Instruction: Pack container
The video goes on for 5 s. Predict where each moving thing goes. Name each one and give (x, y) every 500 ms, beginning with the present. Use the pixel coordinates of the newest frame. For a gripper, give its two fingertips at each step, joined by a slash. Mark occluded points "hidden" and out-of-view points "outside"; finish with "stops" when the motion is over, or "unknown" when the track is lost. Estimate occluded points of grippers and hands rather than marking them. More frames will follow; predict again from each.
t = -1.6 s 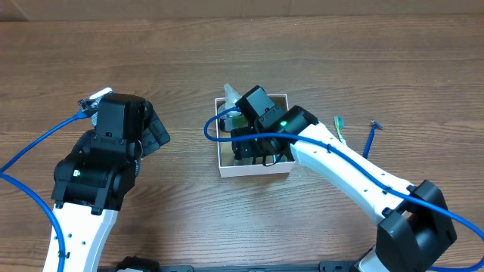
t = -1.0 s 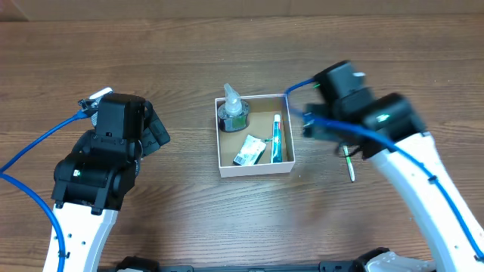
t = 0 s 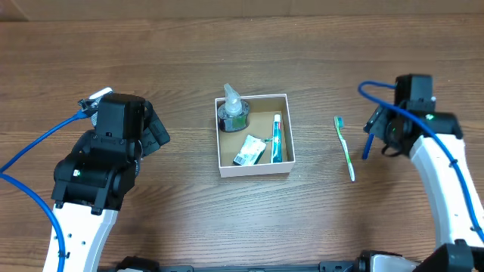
blue razor: (372, 139) hidden hidden hidden hidden hidden (328, 114) hidden hidden hidden (277, 146)
robot's right gripper: (376, 125)/(403, 140) (363, 140)/(387, 153) (362, 142)/(381, 152) (369, 146)/(375, 150) (370, 150)/(372, 151) (380, 131)/(381, 131) (323, 125)/(327, 125) (272, 141)/(277, 140) (269, 143)/(290, 140) (344, 134)/(371, 140) (342, 148)/(369, 156)

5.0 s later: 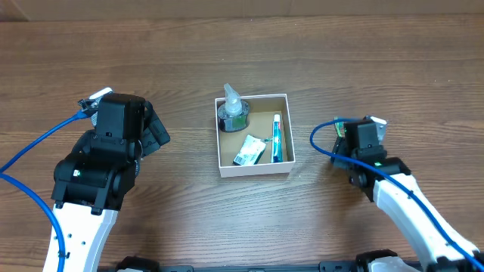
green and white toothbrush: (345, 148) (348, 149) (352, 148) (344, 130) (336, 112) (277, 116) (262, 124) hidden (270, 137) stops
robot's right gripper: (342, 148)/(369, 156) (341, 158)/(360, 162) (348, 161)/(351, 161) (353, 156)/(354, 156) (334, 126)/(335, 126) (277, 139)/(278, 139) (268, 146)/(268, 145) (256, 143)/(293, 135) (314, 100)/(360, 100) (321, 101)/(368, 100) (307, 101)/(351, 99)

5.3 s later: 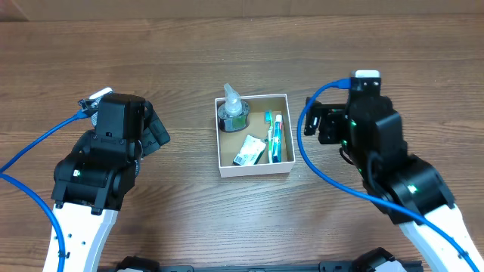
robot's right gripper: (310, 101)/(355, 99) (421, 137)/(473, 139) outside (418, 164)/(464, 163) (375, 147)/(417, 146) (356, 146)/(395, 142) (358, 145)/(397, 142) (361, 145)/(400, 142) (353, 146)/(390, 148) (349, 150)/(388, 152) (352, 150)/(391, 152)

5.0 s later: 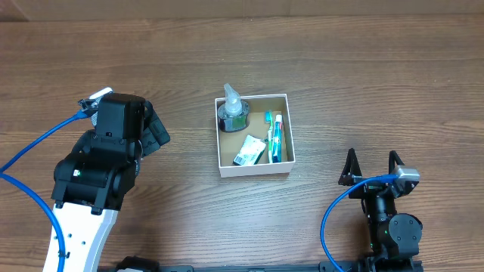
robot's left gripper: (110, 143)/(151, 121) (110, 143)/(151, 121) (103, 145)/(145, 122) (46, 208)/(87, 187) outside/(77, 259) outside/(79, 254) (78, 174)/(112, 164) (114, 151)/(151, 150) (126, 153)/(161, 151) (124, 154)/(165, 154) (125, 153)/(169, 156)

